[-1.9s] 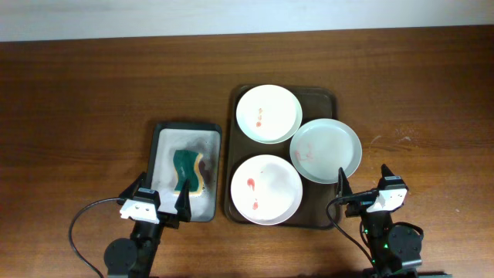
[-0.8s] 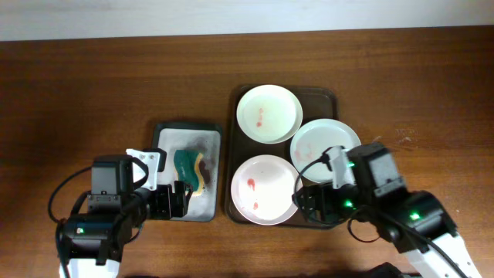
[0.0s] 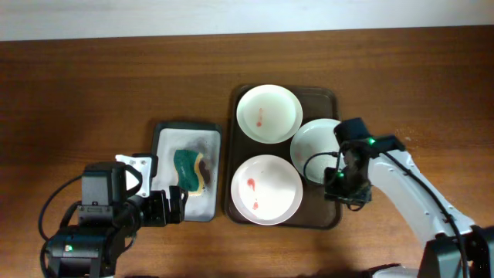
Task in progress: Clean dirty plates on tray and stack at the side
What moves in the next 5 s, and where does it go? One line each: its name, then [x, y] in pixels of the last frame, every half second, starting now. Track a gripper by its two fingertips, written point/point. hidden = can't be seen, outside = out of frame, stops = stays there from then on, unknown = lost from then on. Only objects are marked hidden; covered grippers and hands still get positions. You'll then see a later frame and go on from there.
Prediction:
pale pink plate: [266, 189] [266, 186] [266, 183] [269, 184] [273, 186] [273, 186] [273, 186] [270, 185] [271, 181] stops
pale blue plate: [326, 151] [323, 145] [320, 140] [321, 138] [325, 141] stops
green and yellow sponge: [188, 172] [188, 172] [188, 172] [188, 172] [188, 173] [188, 171] [198, 158] [250, 164] [259, 173] [268, 181] [249, 173]
robot's left gripper: [146, 193]/[187, 192] [144, 188]/[185, 188] [144, 188]/[185, 187] [144, 186]/[185, 186] [142, 179]/[183, 179] [177, 168]/[190, 166] [192, 143]/[192, 143] [256, 165]/[256, 165] [255, 177]/[255, 177] [266, 175]/[266, 175] [236, 175]/[236, 175]
robot's right gripper: [324, 198]/[339, 200] [335, 202]/[348, 205] [334, 199]/[335, 199] [341, 190]/[341, 190] [327, 170]/[362, 162] [293, 196]/[317, 192] [301, 196]/[320, 194] [302, 186]/[303, 186] [301, 187]/[301, 187] [302, 186]/[302, 186] [297, 183]/[298, 183]

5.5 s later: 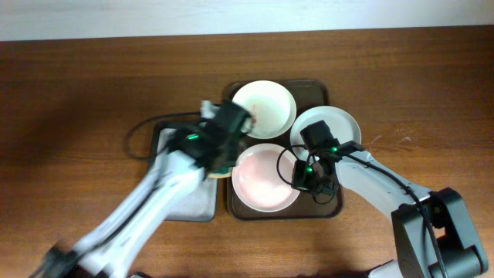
pale pink plate: [266, 178] [289, 168] [284, 156] [283, 150] [285, 157] [302, 163] [339, 164] [376, 165] [406, 165] stops
pale blue plate: [326, 137] [326, 137] [326, 137] [326, 137] [326, 137] [326, 137] [325, 137] [325, 137] [325, 141] [314, 160] [270, 183]
green and yellow sponge: [222, 158] [171, 185] stops
robot's left gripper: [216, 148]/[216, 148] [160, 168]/[187, 164] [156, 158]/[195, 155] [156, 158]/[195, 155] [156, 158]/[195, 155] [156, 159]/[195, 155] [156, 159]/[195, 155] [156, 159]/[195, 155] [156, 159]/[195, 155] [156, 159]/[195, 155] [165, 168]/[199, 164]
robot's right gripper: [299, 186]/[299, 186] [327, 167]/[327, 167] [316, 155]/[316, 155] [316, 147]/[316, 147] [314, 151]/[314, 151] [334, 163]/[334, 163] [439, 178]/[439, 178] [393, 144]/[414, 154] [343, 135]/[361, 136] [353, 166]/[353, 166] [307, 169]/[320, 168]

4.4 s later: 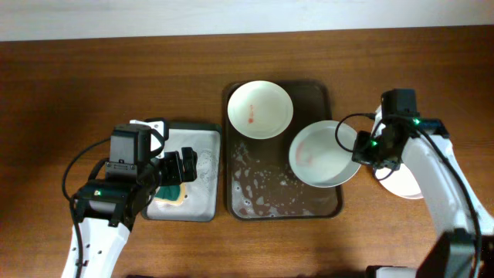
pale blue plate: [325, 154] [270, 183] [270, 183] [271, 182] [269, 181] [270, 175] [277, 171] [285, 171] [293, 171] [295, 153] [294, 155]
green and yellow sponge: [171, 185] [171, 185] [174, 183] [228, 168] [255, 175] [274, 172] [264, 169] [231, 176] [198, 183] stops
robot's left gripper: [156, 159]/[195, 155] [166, 161]/[203, 158] [174, 178]/[174, 178] [218, 156]/[218, 156] [270, 178]/[270, 178] [248, 168]/[248, 168] [278, 179]/[278, 179] [224, 157]/[224, 157] [171, 171]/[203, 166] [170, 156]/[208, 152] [170, 157]/[208, 152]
robot's right gripper: [360, 157]/[360, 157] [304, 175]/[316, 175] [315, 179]/[328, 177] [302, 178]/[313, 177] [300, 176]/[300, 176] [299, 179]/[299, 180] [300, 180]/[300, 180] [299, 182]/[299, 182] [329, 170]/[329, 170] [332, 154]/[332, 154] [326, 156]/[326, 156]

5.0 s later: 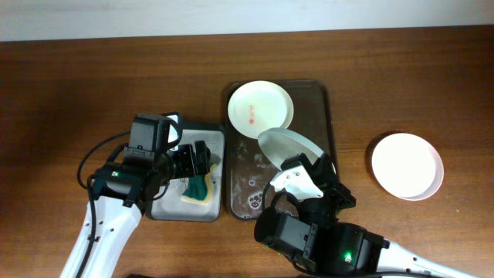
pale blue plate: [294, 155] [328, 147] [361, 140] [404, 158] [409, 165] stops
cream plate: [260, 110] [260, 110] [260, 110] [260, 110] [260, 114] [276, 150] [282, 172] [282, 175] stops
green and yellow sponge: [198, 183] [198, 183] [198, 183] [198, 183] [198, 183] [198, 183] [198, 183] [198, 183] [197, 183] [212, 171] [241, 160]
robot's left gripper: [170, 157]/[208, 152] [170, 156]/[208, 152] [170, 156]/[208, 152] [170, 157]/[208, 152] [171, 157]/[208, 152] [171, 157]/[208, 152] [172, 157]/[209, 153] [168, 168]/[204, 165] [198, 178]/[198, 178] [194, 163]/[194, 163] [266, 161]/[266, 161]
robot's right gripper: [326, 156]/[326, 156] [331, 153]/[331, 153] [374, 151]/[374, 151] [412, 165]/[428, 185] [283, 118]/[298, 117] [314, 146]/[314, 146] [312, 176]/[315, 176] [324, 186]/[347, 185] [311, 194]/[328, 193] [306, 179]/[319, 178] [316, 178]/[316, 178]

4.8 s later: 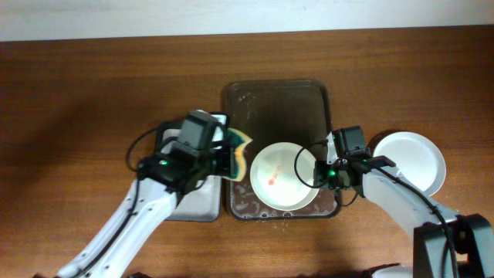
cream plate: [285, 176] [280, 179] [276, 181] [276, 181] [296, 165] [301, 152] [302, 144] [330, 142] [367, 138] [405, 135] [406, 164]
green and yellow sponge: [236, 154] [249, 167] [254, 174] [248, 170] [198, 160] [189, 171] [192, 177] stops
robot's left gripper: [230, 153]/[230, 153] [285, 178]/[285, 178] [277, 163]/[277, 163] [247, 173]/[247, 173] [185, 142]/[185, 142] [168, 160]/[206, 158] [163, 165]/[203, 163] stops
robot's right gripper: [318, 177]/[318, 177] [315, 179]/[315, 179] [314, 181]/[315, 181] [310, 183]/[310, 183] [333, 164]/[333, 164] [332, 152]/[332, 152] [337, 150]/[337, 150] [339, 140]/[340, 140] [308, 151]/[308, 151] [416, 150]/[416, 150] [399, 132]/[423, 151]

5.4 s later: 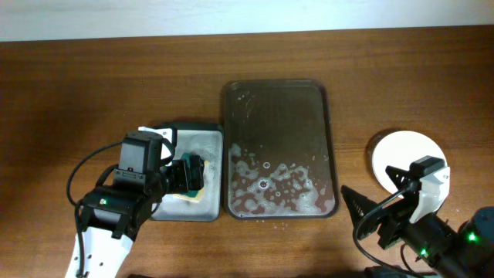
robot's left gripper: [163, 165]/[202, 163] [163, 165]/[202, 163] [163, 165]/[202, 163] [163, 165]/[202, 163] [154, 126]/[198, 130] [142, 170]/[182, 176] [140, 174]/[180, 178] stops
robot's right gripper: [344, 187]/[385, 168] [332, 195]/[370, 171] [338, 179]/[381, 158] [331, 177]/[370, 162] stops

